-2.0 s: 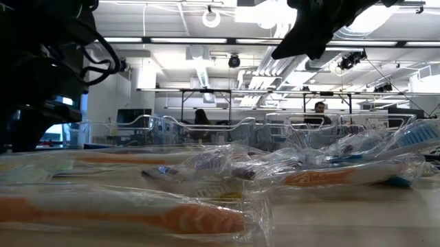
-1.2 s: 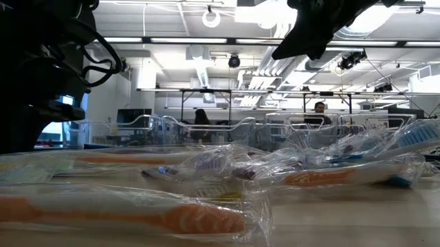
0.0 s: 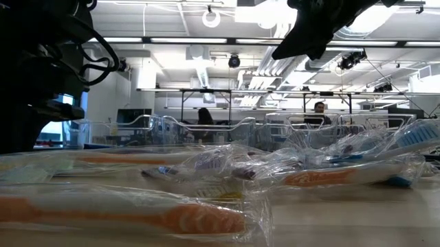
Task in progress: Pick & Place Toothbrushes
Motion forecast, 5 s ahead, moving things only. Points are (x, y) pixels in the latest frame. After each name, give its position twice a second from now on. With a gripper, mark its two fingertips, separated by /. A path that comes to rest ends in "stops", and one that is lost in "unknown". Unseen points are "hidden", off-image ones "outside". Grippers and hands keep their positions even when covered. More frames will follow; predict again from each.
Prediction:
green wrapped toothbrush: hidden (81, 151) (85, 148) (137, 75) (186, 40) (206, 71) (212, 97) (208, 117) hidden hidden hidden
robot's left gripper: (16, 171)/(15, 171) (41, 159)/(40, 159) (52, 154)/(52, 154) (115, 89)/(115, 90) (171, 54)/(171, 54) (193, 84)/(193, 84) (202, 105)/(202, 105) (189, 122)/(189, 122) (193, 137)/(193, 137) stops

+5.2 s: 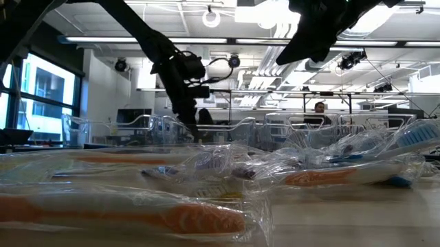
robot's left gripper: (196, 132)/(196, 133) (212, 90)/(211, 91) (188, 65)/(185, 68) (156, 26)/(150, 29) (137, 20)/(132, 23) (137, 22)/(132, 25) (137, 22)/(132, 25) (137, 26)/(132, 29) stops
robot's right gripper: (278, 62)/(278, 62) (277, 63)/(277, 64) (277, 63)/(277, 64) (278, 64)/(278, 64) (281, 67)/(281, 67) (281, 67)/(281, 67) (281, 68)/(281, 68) (319, 92)/(319, 92) (342, 91)/(342, 91) (374, 99)/(374, 99) (386, 99)/(386, 99)

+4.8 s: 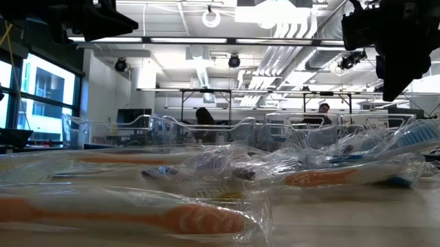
purple wrapped toothbrush: hidden hidden hidden hidden hidden hidden hidden hidden hidden (382, 144) (335, 97)
robot's right gripper: (387, 99)/(387, 99) (388, 107)/(388, 107) (391, 135)/(391, 135) (385, 146)/(389, 142) (400, 165)/(398, 157) (403, 174)/(396, 167) (406, 174)/(397, 170) (418, 174)/(405, 172) (410, 173)/(407, 173) (419, 163)/(417, 162) (363, 112)/(362, 113)

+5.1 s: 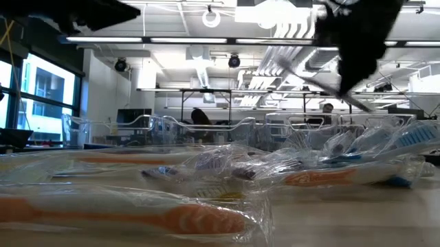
purple wrapped toothbrush: (323, 86) (268, 34) (246, 34) (240, 37) (239, 36) (239, 36) (240, 36) (240, 37) (239, 37) (235, 38) (232, 39)
robot's left gripper: (140, 11)/(136, 14) (149, 23)/(147, 21) (180, 10)/(177, 3) (221, 12)/(223, 6) (239, 13)/(241, 5) (240, 10)/(241, 7) (240, 9)/(240, 9) (240, 11)/(240, 10) (240, 11)/(240, 11) (240, 12)/(240, 11) (236, 23)/(236, 22)
robot's right gripper: (338, 94)/(338, 96) (269, 41)/(269, 43) (245, 48)/(246, 49) (242, 49)/(243, 50) (242, 49)/(243, 50) (242, 49)/(243, 50) (243, 50)/(244, 51) (243, 50)/(243, 51) (243, 50)/(244, 51) (242, 49)/(244, 51) (245, 42)/(250, 45)

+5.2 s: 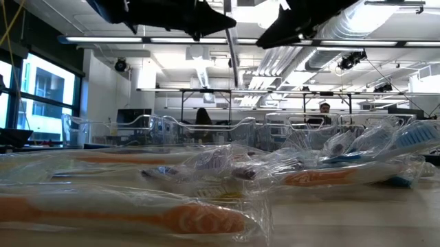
purple wrapped toothbrush: (230, 40) (171, 58) (138, 77) (117, 101) (111, 120) (113, 126) (115, 133) (116, 141) stops
robot's left gripper: (232, 24)/(232, 24) (176, 46)/(177, 46) (147, 68)/(147, 68) (128, 94)/(129, 94) (124, 114)/(124, 114) (126, 123)/(126, 123) (126, 123)/(126, 123) (125, 123)/(128, 123) (127, 122)/(130, 123) (144, 111)/(146, 112) (163, 77)/(163, 78)
robot's right gripper: (259, 46)/(264, 48) (286, 67)/(289, 69) (285, 68)/(287, 70) (288, 81)/(291, 83) stops

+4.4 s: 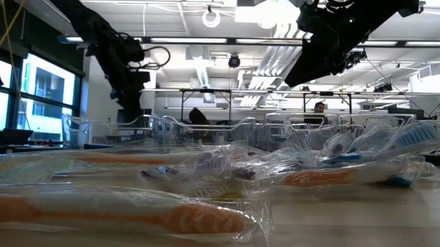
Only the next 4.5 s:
robot's left gripper: (138, 116)/(141, 117) (160, 82)/(161, 83) (173, 64)/(172, 65) (181, 33)/(178, 35) outside/(169, 2) outside/(155, 2) (159, 4)/(152, 7) (141, 46)/(130, 48) (146, 58)/(136, 61) (162, 79)/(151, 83)
robot's right gripper: (287, 82)/(290, 84) (287, 82)/(290, 84) (287, 82)/(290, 84) (287, 82)/(290, 84) (286, 82)/(289, 84) (286, 81)/(289, 84) (286, 81)/(289, 84) (279, 70)/(280, 74) (280, 64)/(280, 70) (277, 59)/(277, 65)

